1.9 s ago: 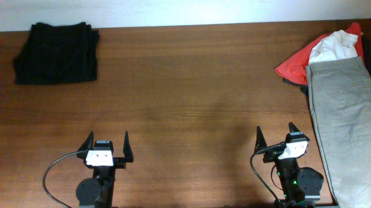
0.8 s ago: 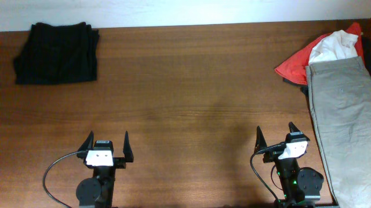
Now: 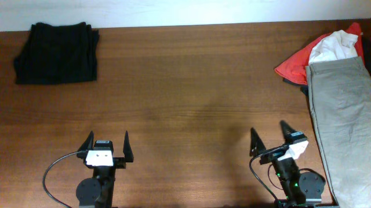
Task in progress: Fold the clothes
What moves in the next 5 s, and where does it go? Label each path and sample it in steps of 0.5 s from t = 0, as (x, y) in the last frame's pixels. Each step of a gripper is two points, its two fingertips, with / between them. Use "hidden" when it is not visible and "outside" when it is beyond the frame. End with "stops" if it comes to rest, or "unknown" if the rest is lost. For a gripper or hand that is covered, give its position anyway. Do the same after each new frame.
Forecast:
khaki shorts: (344, 131) (344, 131) (344, 131) (344, 131) (344, 131) (344, 131) (344, 131) (345, 130) (351, 127) (354, 116) (284, 98)
robot's right gripper: (253, 128)/(280, 121) (260, 126)/(284, 115) (283, 59)/(318, 63) (299, 44)/(331, 49) (307, 70)/(335, 73) (303, 73)/(330, 75) (310, 75)/(328, 76) (314, 76)/(324, 77) (330, 68)/(330, 68) outside (263, 9)/(263, 9)

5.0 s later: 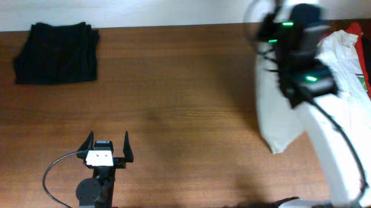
khaki shorts: (284, 98) (225, 103) (193, 108) (184, 112) (184, 112) (184, 112) (184, 112) (187, 112) (191, 110) (195, 109) (195, 109)
robot's right gripper: (263, 9)/(263, 9) (146, 84)/(146, 84) (124, 104)/(125, 104) (123, 104)/(147, 96) (229, 84)/(255, 88) (249, 102)/(273, 107) (246, 112)/(264, 116) (250, 114)/(251, 114) (259, 103)/(259, 103) (250, 104)/(273, 107) (279, 75)/(305, 84)

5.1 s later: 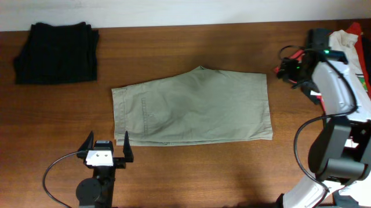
khaki shorts: (195, 109) (195, 109) (195, 109) (195, 109) (195, 109) (195, 109) (196, 109) (190, 111) (168, 113) (163, 111) (181, 112)
robot's left gripper: (93, 132)/(126, 132) (94, 128)/(127, 130) (90, 108)/(125, 112) (98, 92)/(126, 89) (103, 111)/(125, 102) (109, 120)/(130, 111) (120, 115)/(135, 106) (127, 118)/(127, 118) (93, 112)/(93, 112) (115, 87)/(115, 87) (157, 79)/(157, 79)
robot's right gripper: (284, 74)/(310, 84) (294, 74)/(319, 86) stops

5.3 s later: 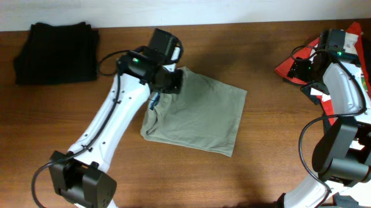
khaki shorts: (194, 113) (202, 119) (154, 110) (138, 107) (145, 108) (149, 109) stops
robot's left gripper: (173, 83)/(173, 83) (171, 88)/(171, 88) (98, 85)/(98, 85) (96, 77)/(96, 77) (137, 82)/(137, 82) (165, 91)/(165, 91) (173, 101)/(173, 101) (170, 101)/(186, 104) (169, 95)/(184, 98) (98, 89)/(123, 83) (99, 105)/(113, 97)

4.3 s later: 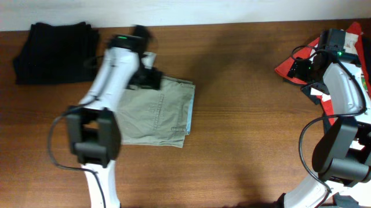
khaki shorts: (151, 108) (151, 108) (153, 108) (159, 107) (149, 87) (120, 71) (91, 55) (68, 42) (66, 46) (65, 49) (64, 52)
robot's left gripper: (129, 87)/(155, 88) (90, 98)/(107, 89) (117, 110)/(129, 104) (130, 107)/(134, 106) (123, 82)/(123, 82) (95, 35)/(95, 35) (70, 28)/(70, 28) (41, 27)/(41, 27) (16, 42)/(38, 39) (22, 26)/(29, 25) (36, 48)/(36, 48)

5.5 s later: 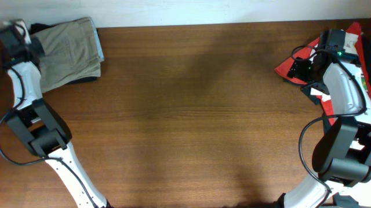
robot's left gripper: (27, 42)/(27, 42) (68, 23)/(68, 23) (96, 39)/(96, 39) (47, 17)/(48, 17) (30, 57)/(32, 56) (13, 31)/(32, 25) (44, 22)/(75, 18) (77, 34)/(110, 33) (56, 71)/(102, 78) (32, 144)/(96, 163) (65, 110)/(113, 125)

